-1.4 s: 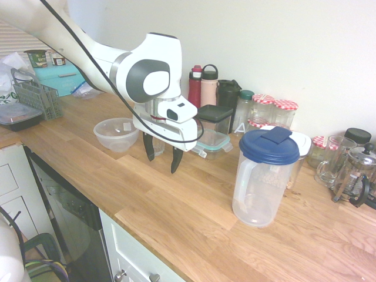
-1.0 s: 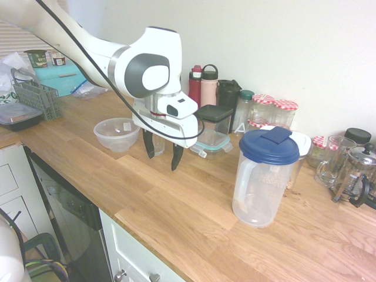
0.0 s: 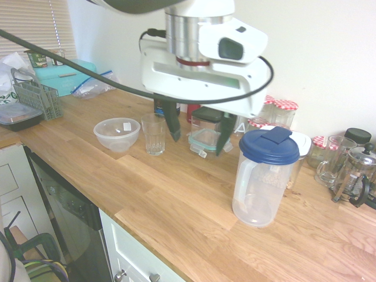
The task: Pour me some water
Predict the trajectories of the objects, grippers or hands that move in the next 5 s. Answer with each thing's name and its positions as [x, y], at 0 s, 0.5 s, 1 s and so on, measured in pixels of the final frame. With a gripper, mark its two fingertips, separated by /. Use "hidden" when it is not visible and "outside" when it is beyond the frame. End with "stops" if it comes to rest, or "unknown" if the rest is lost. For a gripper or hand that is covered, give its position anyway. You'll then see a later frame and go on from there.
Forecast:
clear pitcher with blue lid: [264, 176] [264, 176] [264, 176] [264, 176] [261, 173] [252, 157] [210, 139] [173, 127] [161, 127] [167, 126] [172, 126]
gripper: [215, 148]/[179, 134] [244, 178]/[208, 162] [266, 184]/[231, 167] [258, 179]/[238, 169] [252, 176]/[244, 172] [252, 148]/[248, 147] [209, 113]/[205, 113] [179, 101]/[176, 102] [169, 95]/[166, 95] [171, 94]/[168, 94] [177, 95]/[175, 96]

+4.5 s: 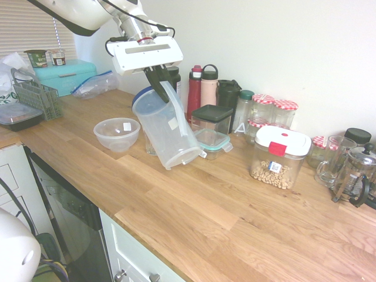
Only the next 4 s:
clear pitcher with blue lid: [167, 126] [172, 127] [169, 111] [182, 88] [213, 129] [235, 150] [266, 160] [264, 171] [272, 177]
gripper: [170, 93]/[168, 94] [177, 96]/[175, 97] [174, 79]/[172, 80] [195, 57]/[191, 58] [221, 107]/[217, 107] [237, 143]/[233, 142] [258, 156]/[254, 155] [247, 170]/[244, 169] [255, 172]/[252, 171]

